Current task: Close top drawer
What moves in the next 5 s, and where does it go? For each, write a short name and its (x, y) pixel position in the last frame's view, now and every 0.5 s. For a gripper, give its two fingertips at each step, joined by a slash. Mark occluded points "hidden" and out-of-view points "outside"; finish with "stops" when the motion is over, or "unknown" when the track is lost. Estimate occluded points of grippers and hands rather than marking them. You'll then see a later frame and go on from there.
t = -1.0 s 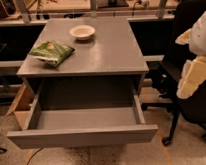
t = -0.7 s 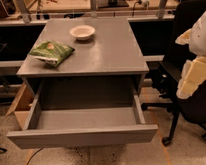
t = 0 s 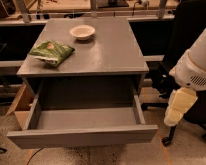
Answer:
grey top drawer: (86, 114) (86, 114) (86, 114) (86, 114) (86, 114) (86, 114) (86, 114) (86, 113) (86, 108) (86, 107) (86, 102)
robot gripper: (169, 123)/(170, 73) (161, 142)/(168, 99) (156, 153)/(164, 113) (150, 154)/(158, 123) (145, 151)/(152, 130) (139, 152)/(145, 136) (133, 148)/(138, 135) (128, 142)/(132, 131) (123, 134)/(128, 127) (122, 133)/(127, 125) (121, 125)/(124, 119)

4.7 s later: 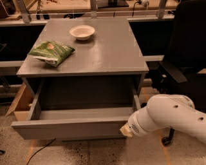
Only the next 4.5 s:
grey top drawer: (86, 107) (86, 99) (87, 91) (87, 91) (87, 89) (87, 87) (87, 83) stops
robot gripper: (122, 132)/(127, 125) (121, 122)/(122, 116) (119, 112)/(118, 106) (117, 110)/(116, 105) (114, 108)/(113, 103) (111, 105)/(109, 100) (107, 100)/(105, 95) (108, 102)/(107, 96) (116, 105)/(114, 100) (126, 110)/(124, 104)

